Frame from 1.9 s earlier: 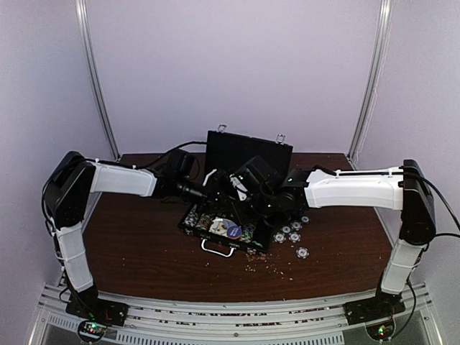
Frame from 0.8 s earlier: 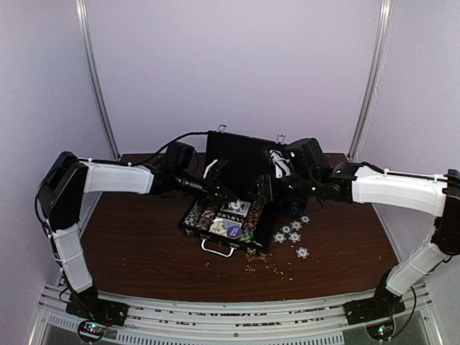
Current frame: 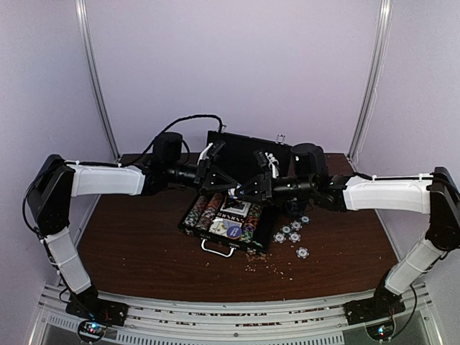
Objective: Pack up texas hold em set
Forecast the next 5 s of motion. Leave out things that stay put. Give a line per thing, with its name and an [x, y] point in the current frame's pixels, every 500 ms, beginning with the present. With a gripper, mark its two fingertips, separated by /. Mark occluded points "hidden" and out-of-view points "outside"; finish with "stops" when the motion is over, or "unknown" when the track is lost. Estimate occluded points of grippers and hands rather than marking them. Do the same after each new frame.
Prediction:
blue and white poker chip: [234, 192] [234, 189] [244, 195] [257, 222] [258, 236] hidden hidden hidden hidden [263, 239] [263, 239]
left gripper: [239, 185]/[236, 188] [239, 181]/[237, 185] [229, 173]/[228, 177] [204, 171]/[204, 174] [195, 179]/[195, 181] [195, 182]/[195, 184] [194, 185]/[194, 187] [193, 187]/[193, 190] [192, 188]/[192, 190] [190, 185]/[190, 187] [189, 185]/[189, 187]
right gripper: [235, 190]/[236, 196] [234, 188]/[236, 192] [244, 193]/[246, 198] [256, 219]/[259, 224] [257, 232]/[261, 237] [254, 237]/[260, 241] [253, 241]/[259, 245] [252, 245]/[258, 248] [253, 248]/[259, 251] [264, 226]/[269, 229] [263, 224]/[269, 227]

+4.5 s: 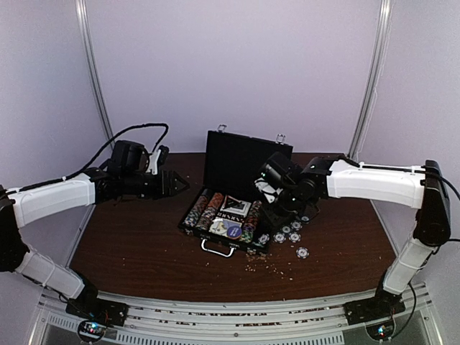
left gripper: [190, 185]/[190, 187] [189, 185]/[189, 187] [189, 185]/[189, 187] [188, 185]/[188, 187] [188, 187]/[188, 189] [188, 187]/[188, 189] [188, 188]/[188, 190] [188, 189]/[188, 191] [187, 190]/[187, 192] [186, 190]/[186, 193] [180, 187]/[180, 190]
right gripper: [264, 224]/[270, 227] [263, 224]/[269, 227] [262, 224]/[267, 227] [260, 224]/[266, 226] [259, 229]/[265, 231] [256, 235]/[262, 237] [256, 235]/[262, 237] [255, 234]/[261, 236] [253, 236]/[259, 239] [250, 238]/[256, 240] [252, 230]/[258, 233]

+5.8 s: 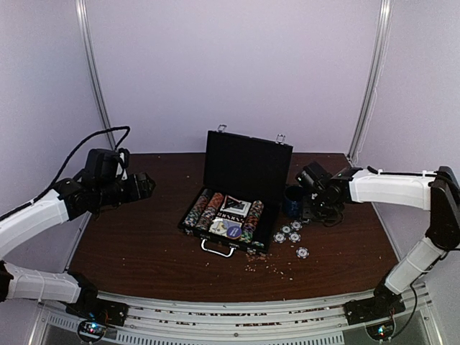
left gripper: [155, 183]/[155, 186] [152, 183]/[153, 187] [151, 183]/[152, 187] [152, 183]/[153, 187] [153, 184]/[154, 187] [155, 183]/[156, 186] [158, 186]/[158, 190] [160, 190]/[160, 193] [162, 202]/[162, 205] [162, 214]/[162, 216] [171, 217]/[171, 220]
right gripper: [302, 218]/[308, 220] [301, 215]/[309, 217] [298, 215]/[306, 217] [296, 215]/[304, 217] [298, 217]/[306, 219] [299, 219]/[307, 221] [300, 229]/[308, 231] [296, 245]/[304, 247] [283, 266]/[291, 268] [272, 280]/[280, 281] [278, 268]/[285, 269]

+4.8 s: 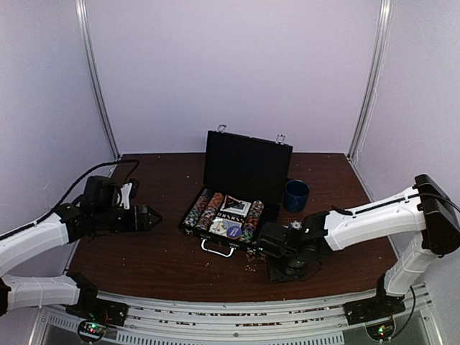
green and white poker chip: hidden [285, 257] [285, 257] [281, 261] [272, 268] [264, 275] [258, 279] [254, 281] [253, 283] [248, 292] [244, 295]
left gripper: [162, 217]/[162, 220] [185, 217]/[185, 220] [190, 213]/[190, 216] [195, 216]/[194, 219] [199, 225]/[199, 227] [204, 233]/[203, 236] [220, 249]/[219, 252] [238, 262]/[236, 265] [243, 266]/[241, 269] [243, 272]/[240, 275] [243, 277]/[240, 280]
right gripper: [271, 280]/[279, 281] [289, 249]/[295, 251] [286, 252]/[291, 255] [280, 258]/[285, 261] [273, 265]/[278, 268] [266, 272]/[270, 276] [262, 276]/[266, 280] [258, 277]/[262, 281] [251, 277]/[255, 281] [245, 287]/[250, 290] [244, 290]/[249, 293]

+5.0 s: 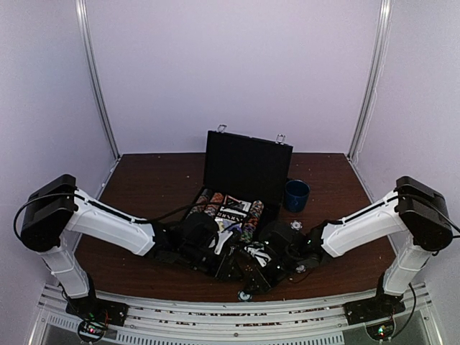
left gripper: [243, 277]/[240, 280] [245, 280]/[242, 283] [248, 284]/[244, 287] [255, 289]/[249, 292] [258, 294]/[249, 299] [256, 282]/[250, 286] [248, 286]/[243, 290] [244, 289]/[239, 292] stops
right gripper: [244, 290]/[249, 293] [250, 288]/[255, 291] [256, 286]/[260, 290] [262, 286]/[267, 290] [264, 282]/[267, 287] [266, 273]/[272, 277] [255, 294]/[259, 298] [244, 305]/[247, 309] [238, 305]/[241, 310] [235, 302]/[238, 307] [233, 299]/[235, 305]

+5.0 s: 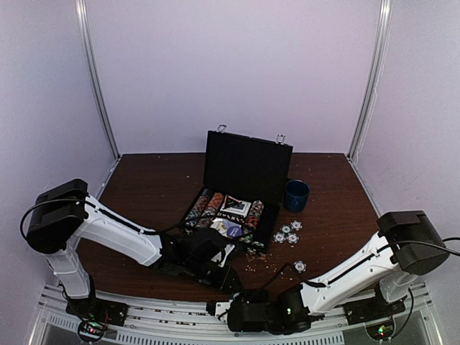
left gripper: [242, 289]/[237, 293] [237, 284]/[232, 288] [231, 263]/[229, 266] [246, 277]/[242, 280] [247, 280]/[243, 284] [248, 283]/[243, 287] [246, 286]/[241, 290] [245, 289]/[240, 293] [242, 291]/[237, 295] stops
right gripper: [233, 299]/[235, 305] [236, 298]/[238, 304] [245, 302]/[250, 307] [251, 307]/[257, 312] [249, 308]/[255, 313] [246, 310]/[252, 315] [244, 310]/[249, 315] [243, 310]/[248, 315] [240, 309]/[245, 314] [237, 305]/[241, 310] [234, 301]/[238, 306]

